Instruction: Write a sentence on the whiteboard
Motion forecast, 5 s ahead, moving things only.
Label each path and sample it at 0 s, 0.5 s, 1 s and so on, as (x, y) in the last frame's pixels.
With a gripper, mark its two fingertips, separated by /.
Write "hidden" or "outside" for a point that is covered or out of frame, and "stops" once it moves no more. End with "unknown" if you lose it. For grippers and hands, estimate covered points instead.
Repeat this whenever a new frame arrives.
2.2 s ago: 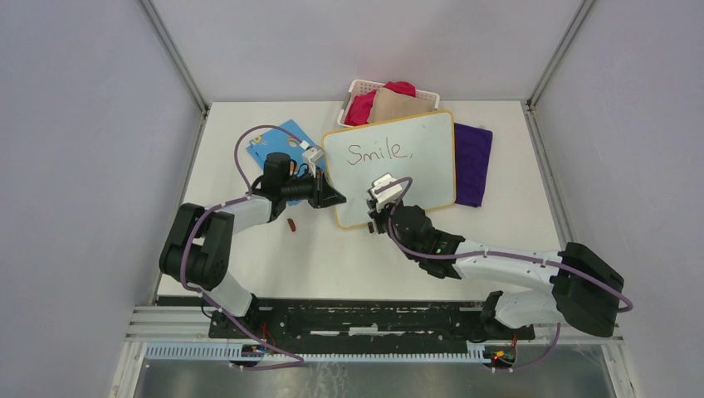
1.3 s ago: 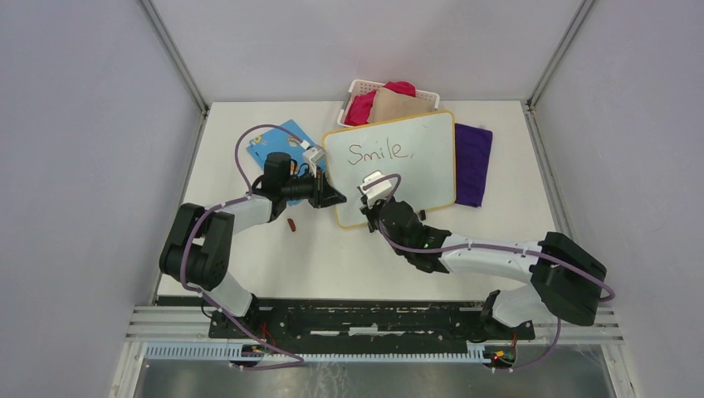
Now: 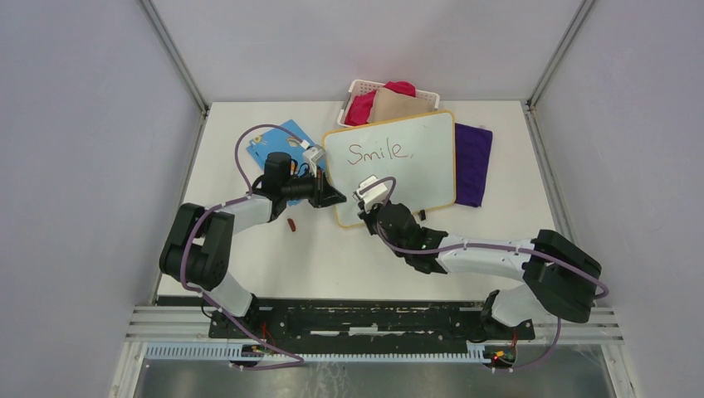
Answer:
white marker pen: (361, 204) (367, 209) (367, 211) (360, 207) (366, 199) (373, 193) (375, 192) (380, 201) (389, 204) (383, 201) (376, 199)
robot's right gripper: (364, 204)/(366, 202) (370, 208)/(373, 206) (369, 211)/(372, 209) (361, 208)/(363, 206) (364, 198)/(366, 197) (373, 190)/(375, 189) (373, 191)/(376, 190) (378, 204)/(381, 203) (386, 205)/(389, 203) (380, 203)/(383, 201) (372, 201)/(375, 199)

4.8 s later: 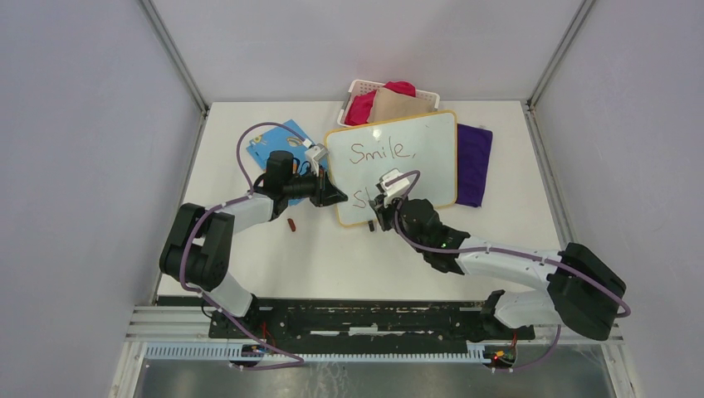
white marker pen: (377, 200) (377, 199) (383, 198) (389, 196) (389, 195) (389, 194) (390, 197) (392, 200) (392, 194) (393, 197) (397, 199)
robot's right gripper: (372, 200)/(375, 199) (374, 200)/(376, 199) (378, 196)/(381, 195) (387, 197)/(389, 196) (390, 196)/(393, 195) (385, 193)/(388, 192) (386, 200)/(388, 198) (390, 201)/(392, 200) (390, 194)/(392, 192) (391, 196)/(394, 195) (396, 200)/(399, 198)

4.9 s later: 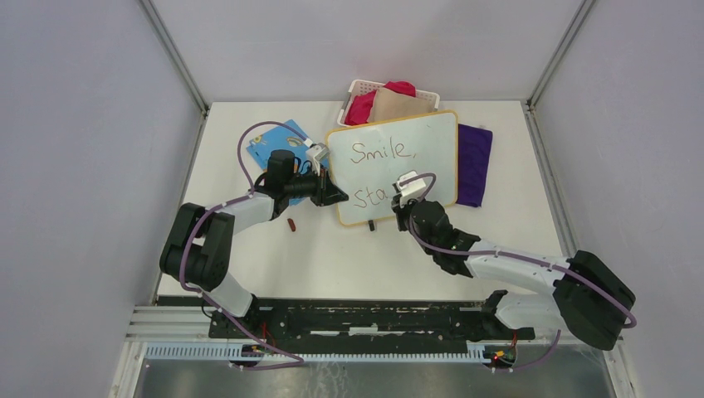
white marker pen: (396, 200) (400, 192) (397, 190) (401, 195) (405, 196) (408, 193) (409, 195) (408, 197) (403, 201) (398, 205) (414, 200)
robot's right gripper: (394, 201)/(397, 200) (397, 191)/(400, 190) (395, 190)/(398, 189) (398, 195)/(401, 194) (403, 198)/(405, 197) (405, 190)/(407, 189) (405, 188)/(407, 187) (406, 199)/(408, 198) (398, 213)/(401, 212) (388, 211)/(390, 210) (431, 190)/(434, 190)

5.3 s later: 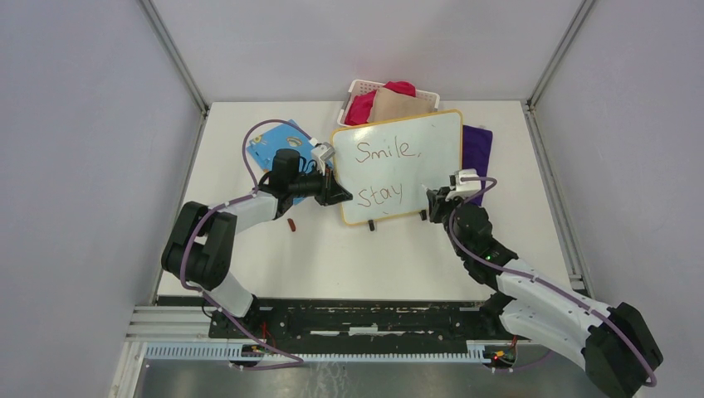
white marker pen: (431, 195) (427, 193) (424, 191) (422, 187) (420, 183) (419, 181) (419, 187) (422, 205) (424, 205) (424, 192) (422, 193)
robot's right gripper: (429, 191)/(432, 190) (422, 188)/(425, 188) (423, 187)/(426, 186) (422, 185)/(425, 184) (419, 180)/(422, 180) (417, 179)/(420, 179) (418, 183)/(421, 182) (419, 205)/(422, 204) (423, 203)/(426, 202) (422, 188)/(425, 187) (422, 191)/(425, 191)

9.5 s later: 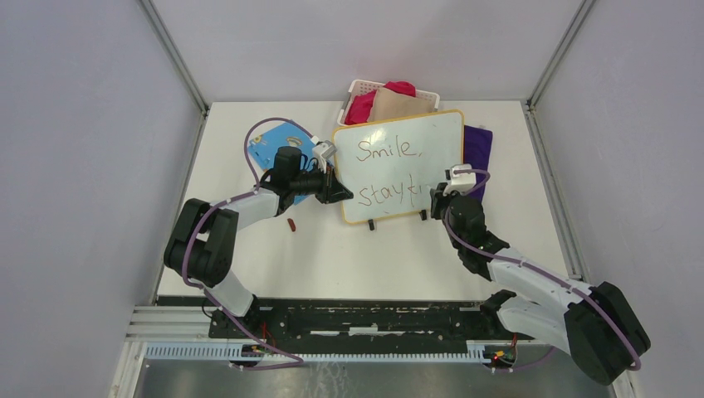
white marker pen: (433, 192) (434, 194) (435, 195) (435, 191) (438, 189) (440, 194) (442, 197) (445, 181) (447, 175) (448, 180) (449, 187)
robot's right gripper: (433, 190)/(436, 190) (435, 198)/(438, 197) (433, 191)/(436, 191) (434, 189)/(437, 189) (438, 186)/(440, 186) (440, 193)/(443, 193) (441, 196)/(444, 196) (444, 175)/(447, 175) (448, 173)/(451, 173) (449, 177)/(452, 177) (450, 190)/(452, 190)

